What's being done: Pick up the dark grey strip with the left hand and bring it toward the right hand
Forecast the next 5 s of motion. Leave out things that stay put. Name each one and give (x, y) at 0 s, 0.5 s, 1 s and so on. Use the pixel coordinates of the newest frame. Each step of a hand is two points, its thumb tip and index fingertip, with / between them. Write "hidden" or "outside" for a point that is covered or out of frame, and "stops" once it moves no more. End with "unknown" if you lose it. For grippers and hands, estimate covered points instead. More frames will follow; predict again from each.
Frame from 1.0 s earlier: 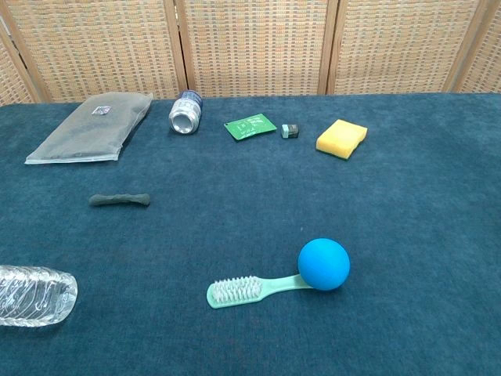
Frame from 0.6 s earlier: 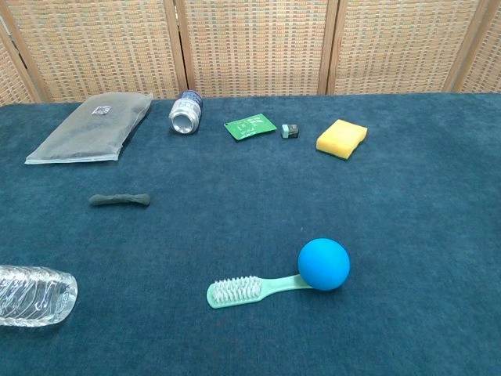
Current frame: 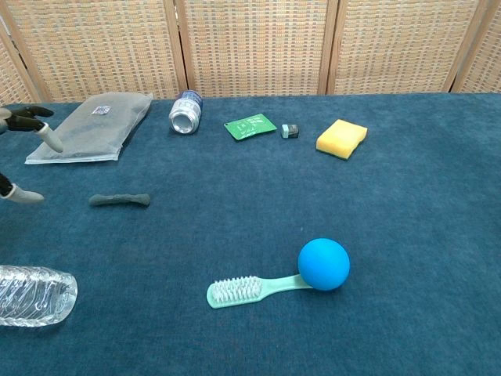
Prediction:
dark grey clay strip: (120, 200) (120, 200) (120, 200) (120, 199) (121, 196) (119, 193) (130, 173) (175, 124) (258, 104) (327, 102) (345, 96)
left robot hand: (42, 198)/(60, 150) (88, 196)/(95, 175) (95, 204)/(100, 189) (102, 208)/(105, 193) (102, 203)/(105, 190) (101, 197)/(104, 189) (112, 180)/(116, 170) (159, 142)/(162, 128) (239, 129)/(241, 117) (305, 128)/(307, 117) (321, 124)/(322, 112)
right robot hand: outside outside outside outside outside outside outside outside (477, 100)/(431, 31) (418, 82)/(386, 41) (374, 102)/(351, 70)

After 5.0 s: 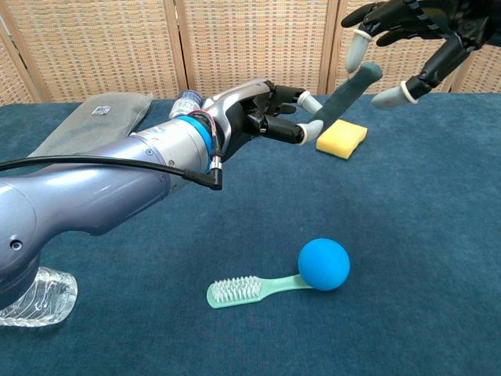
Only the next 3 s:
dark grey clay strip: (345, 96) (350, 98) (351, 101) (350, 100) (348, 99) (348, 95) (306, 98)
left robot hand: (321, 124)/(322, 112) (326, 125)/(327, 114) (328, 127)/(328, 116) (329, 125)/(328, 113) (329, 125)/(329, 115) (324, 123)/(324, 114) (278, 116)/(279, 108)
right robot hand: (374, 102)/(351, 70) (367, 94)/(354, 76) (370, 92)/(358, 77) (366, 95)/(356, 81) (365, 87)/(352, 82) (369, 80)/(354, 79) (388, 68)/(372, 68)

